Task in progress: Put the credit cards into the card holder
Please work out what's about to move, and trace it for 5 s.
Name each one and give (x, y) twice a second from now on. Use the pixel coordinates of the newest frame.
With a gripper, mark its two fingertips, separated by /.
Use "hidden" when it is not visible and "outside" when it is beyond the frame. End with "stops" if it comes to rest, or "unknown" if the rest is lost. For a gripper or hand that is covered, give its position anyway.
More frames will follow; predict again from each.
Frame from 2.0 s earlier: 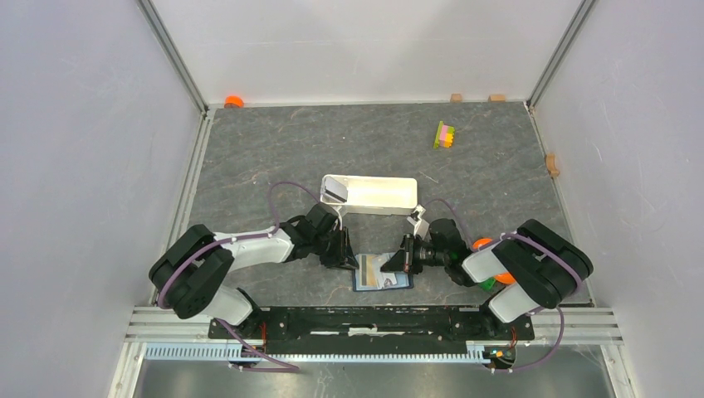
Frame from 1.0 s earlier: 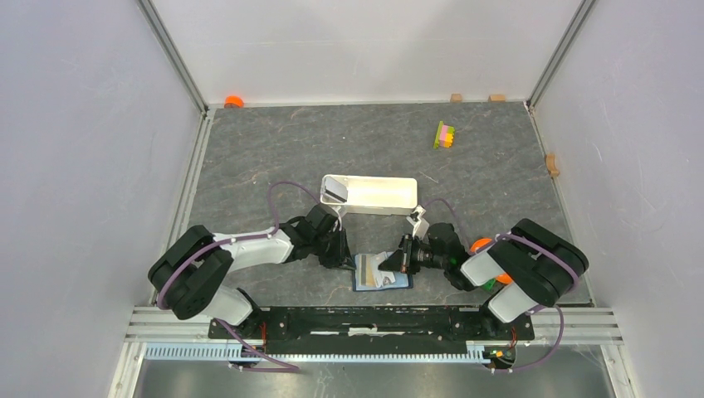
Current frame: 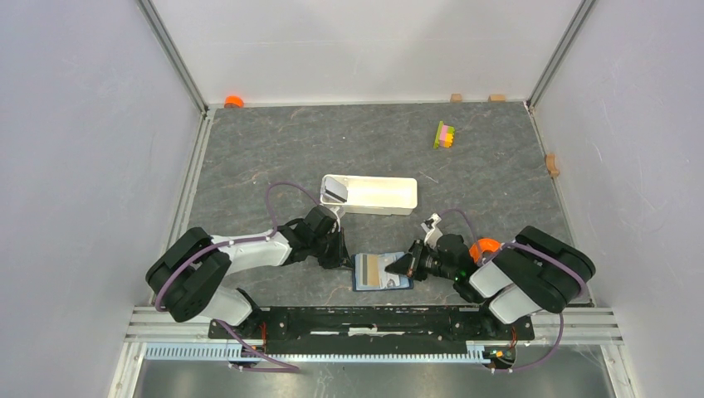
robot's left gripper: (353, 267)/(353, 267) (353, 267)/(353, 267) (353, 267)/(353, 267) (352, 268)/(352, 268) (343, 269)/(354, 267) (353, 274)/(355, 274) (355, 275)/(355, 275) (336, 251)/(356, 250) (310, 199)/(336, 198) (310, 200)/(334, 199) (312, 195)/(334, 192)
robot's right gripper: (386, 268)/(386, 268) (383, 266)/(383, 266) (380, 267)/(381, 268) (385, 254)/(397, 254) (386, 263)/(397, 261) (379, 269)/(388, 267) (370, 270)/(379, 268) (373, 240)/(394, 233) (400, 222)/(425, 214) (402, 235)/(425, 227) (399, 237)/(421, 228)

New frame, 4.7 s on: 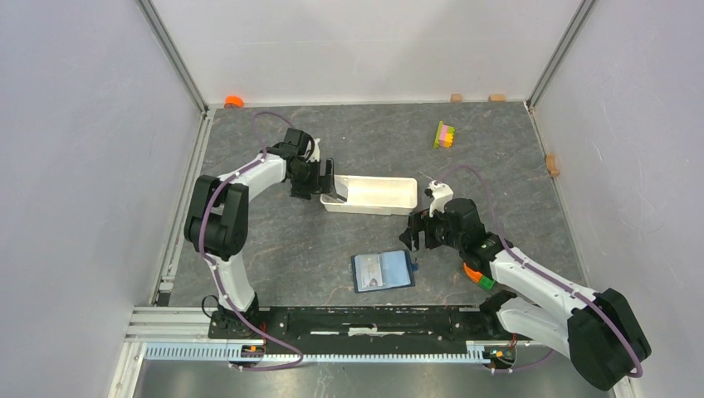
white rectangular tray: (370, 195) (367, 194) (361, 192) (357, 192) (356, 192) (356, 192) (355, 192) (353, 191) (350, 191) (347, 191) (342, 190)
grey credit card with black stripe: (336, 189) (334, 189) (327, 186) (323, 184) (323, 184) (323, 186) (322, 186) (320, 185) (317, 184) (312, 179) (305, 172)
robot's left gripper: (312, 198)/(335, 196) (310, 194)/(331, 191) (303, 191)/(324, 187) (301, 185)/(317, 183) (304, 184)/(314, 182) (301, 182)/(315, 180) (306, 187)/(322, 184) (301, 185)/(315, 183) (300, 180)/(308, 179) (301, 178)/(303, 178) (299, 172)/(299, 172)

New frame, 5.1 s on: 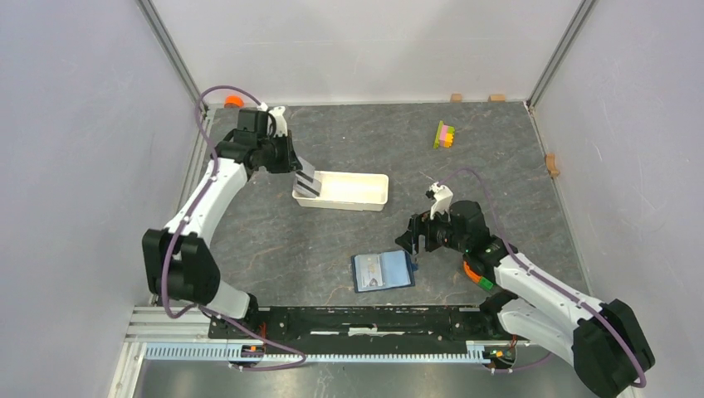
grey credit card with black stripe: (304, 170) (345, 222) (366, 250) (369, 246) (374, 236) (374, 232) (371, 248) (370, 270) (374, 270) stops
robot's left gripper: (302, 167)/(302, 167) (351, 224)/(351, 224) (361, 242)/(361, 242) (361, 231)/(370, 242) (369, 225)/(373, 229) (374, 233)/(374, 233) (367, 252)/(367, 252) (368, 274)/(368, 274) (374, 271)/(374, 271) stops
robot's right gripper: (396, 239)/(416, 230) (384, 236)/(394, 217) (380, 262)/(381, 252) (377, 252)/(377, 252) (381, 241)/(381, 241) (382, 237)/(382, 237) (392, 232)/(410, 225) (406, 260)/(421, 255) (418, 260)/(421, 259) stops

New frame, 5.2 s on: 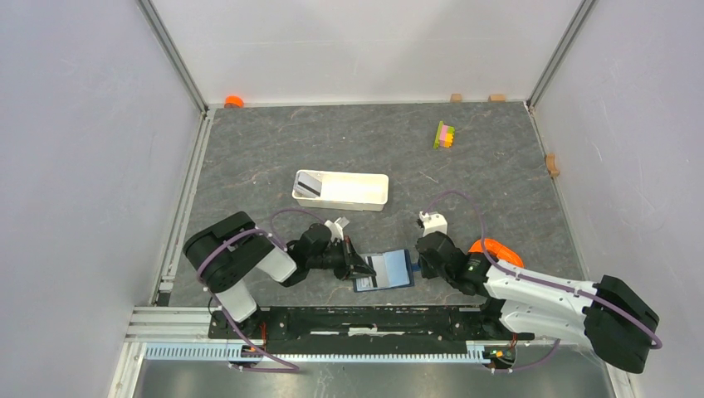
grey credit card with black stripe: (376, 270) (378, 270) (379, 270) (381, 269) (381, 269) (381, 268) (381, 268) (381, 268) (387, 268) (393, 268) (400, 263)
robot's left gripper: (375, 272)/(375, 272) (378, 272)/(378, 272) (378, 272)/(378, 272) (380, 270)/(380, 270) (382, 270)/(383, 270) (383, 266)/(387, 265) (367, 263)/(377, 262) (368, 269)/(378, 268) (379, 269)/(388, 268) (385, 267)/(394, 267) (391, 267)/(399, 268)

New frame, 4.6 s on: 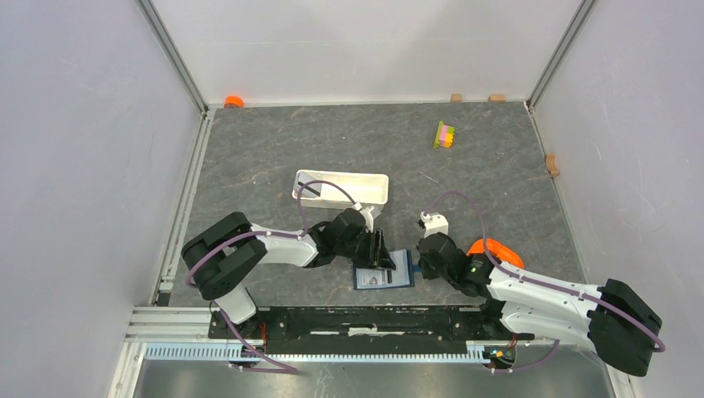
blue card holder: (383, 270) (393, 264) (402, 258) (397, 261) (393, 266) (396, 268) (395, 266) (394, 268) (394, 269) (395, 263) (397, 245)
credit card with gold stripe: (368, 272) (381, 268) (394, 264) (392, 264) hidden hidden hidden hidden hidden hidden hidden
grey credit card with black stripe: (394, 268) (402, 261) (410, 254) (404, 255) hidden hidden hidden hidden hidden hidden hidden
robot's left gripper: (386, 267)/(395, 267) (391, 267)/(400, 267) (366, 243)/(383, 242) (349, 257)/(365, 255) (354, 260)/(369, 257) (358, 266)/(374, 264) (363, 265)/(378, 262) (371, 264)/(385, 262) (376, 268)/(381, 268) (376, 269)/(380, 269) (357, 254)/(379, 256)
robot's right gripper: (421, 262)/(421, 262) (422, 262)/(423, 262) (425, 236)/(426, 236) (392, 256)/(392, 256) (376, 280)/(382, 275) (392, 224)/(413, 213) (405, 262)/(423, 251) (398, 276)/(412, 266) (399, 272)/(413, 265) (398, 277)/(403, 275) (405, 251)/(405, 251)

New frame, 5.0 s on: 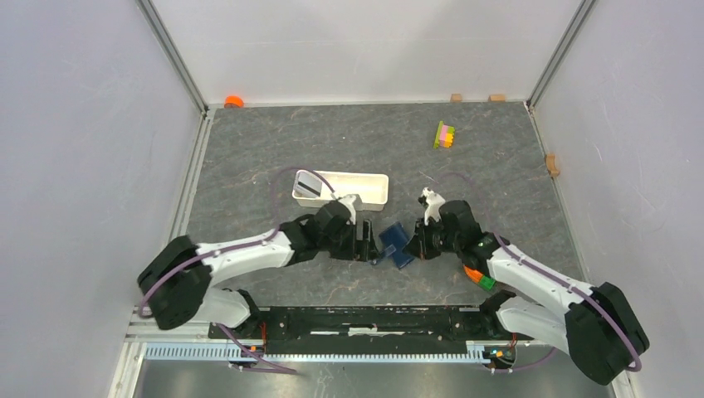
blue card holder: (397, 245) (427, 213) hidden hidden (401, 257) stops
robot's left gripper: (356, 253)/(379, 255) (314, 211)/(339, 212) (303, 213)/(329, 213) (305, 235)/(328, 234) (350, 258)/(370, 259) (372, 253)/(392, 254) (384, 252)/(401, 253) (388, 252)/(401, 254) (388, 247)/(400, 249) stops
robot's right gripper: (406, 249)/(406, 249) (442, 227)/(442, 227) (403, 260)/(412, 252) (376, 257)/(395, 242) (419, 244)/(431, 239) (420, 243)/(426, 240) (422, 245)/(422, 245) (419, 248)/(419, 248) (414, 255)/(414, 255) (408, 253)/(408, 253) (406, 254)/(406, 254)

